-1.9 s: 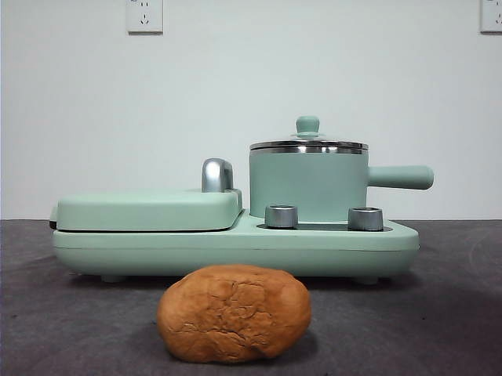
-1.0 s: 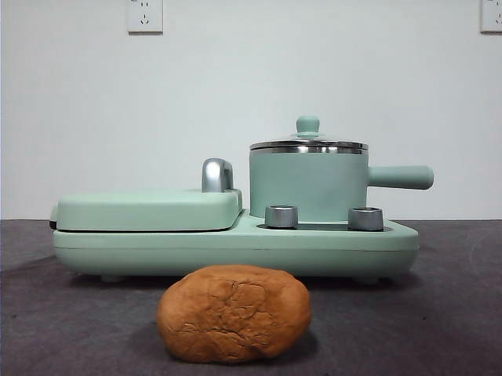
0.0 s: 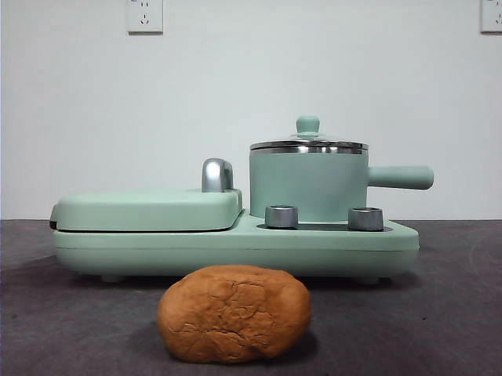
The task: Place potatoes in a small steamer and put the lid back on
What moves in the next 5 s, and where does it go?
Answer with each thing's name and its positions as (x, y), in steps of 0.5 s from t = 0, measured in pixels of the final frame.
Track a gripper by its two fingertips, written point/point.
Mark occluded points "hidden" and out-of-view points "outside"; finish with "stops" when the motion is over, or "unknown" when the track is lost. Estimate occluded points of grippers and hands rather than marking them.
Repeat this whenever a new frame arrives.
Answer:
left gripper: outside outside outside (115, 19)/(141, 11) (204, 52)/(229, 44) (264, 88)/(289, 81) (289, 113)/(314, 105) (297, 119)/(322, 111) (296, 125)/(322, 118) (299, 132)/(324, 128) (308, 130)/(322, 127)

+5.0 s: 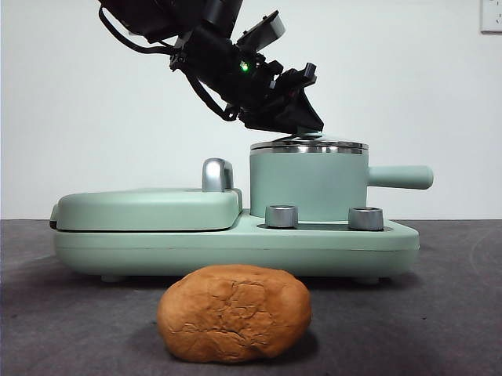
glass lid with green knob: (308, 137) (309, 136) (307, 105) (279, 67) (247, 32) (197, 41) (125, 36) (92, 28) (78, 26) stops
brown potato: (234, 313) (234, 313) (234, 313) (234, 313) (234, 313) (234, 313) (234, 313) (234, 313) (233, 314) (244, 250) (296, 119)
left gripper: (307, 130)/(322, 127) (309, 129)/(323, 126) (305, 94)/(319, 90) (278, 50)/(293, 45) (245, 9)/(262, 5) (196, 15)/(214, 11) (123, 10)/(143, 7) (85, 3)/(105, 2) (67, 0)/(88, 0) stops
right gripper: outside outside outside outside outside (441, 46)/(459, 57) (348, 138)/(367, 149) (268, 240)/(294, 239) (238, 306)/(264, 295) (252, 249)/(276, 244) (297, 110)/(328, 117)

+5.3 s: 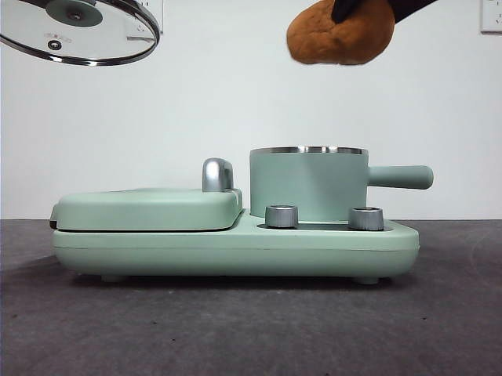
glass lid with green knob: (77, 26) (77, 26) (77, 26) (77, 26) (77, 26) (78, 26) (85, 31) (138, 41) (220, 72) (275, 98) (294, 114)
brown potato: (340, 31) (331, 70) (310, 134) (307, 160) hidden hidden hidden hidden hidden hidden hidden
left gripper: (67, 0)/(87, 0) (67, 0)/(87, 0) (67, 0)/(87, 0) (67, 0)/(87, 0) (67, 0)/(87, 0) (67, 0)/(88, 0) (79, 5)/(100, 3) (138, 16)/(158, 12) (220, 51)/(237, 46) (273, 83)/(288, 77) (293, 101)/(307, 96)
right gripper: (336, 20)/(372, 33) (325, 64)/(361, 66) (305, 132)/(334, 131) (301, 159)/(324, 157) (299, 149)/(326, 149) (331, 91)/(363, 98) (405, 55)/(442, 68) (442, 34)/(483, 50) outside outside outside

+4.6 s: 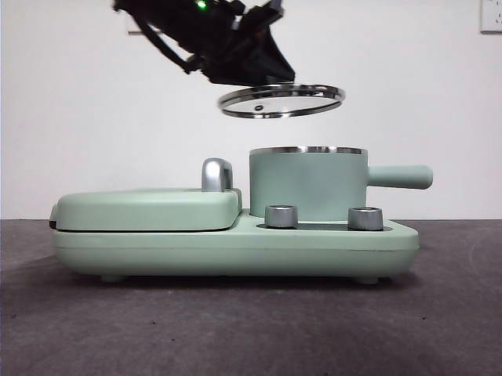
glass lid with green knob: (282, 98) (296, 117) (308, 132) (309, 136) stops
left gripper: (279, 83)/(294, 78) (295, 104)/(309, 99) (308, 123)/(322, 118) (309, 128)/(323, 125) (309, 131)/(323, 128) (308, 131)/(322, 128) (302, 132)/(322, 129) (287, 104)/(316, 97) (246, 44)/(276, 31) (170, 12)/(201, 0) (104, 46)/(138, 22)

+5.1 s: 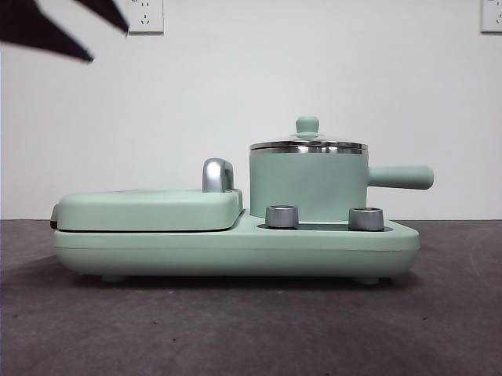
left gripper: (93, 60)/(128, 31) (68, 63)/(99, 22) (72, 49)/(86, 31) (75, 41)/(78, 36) outside outside outside outside outside outside outside

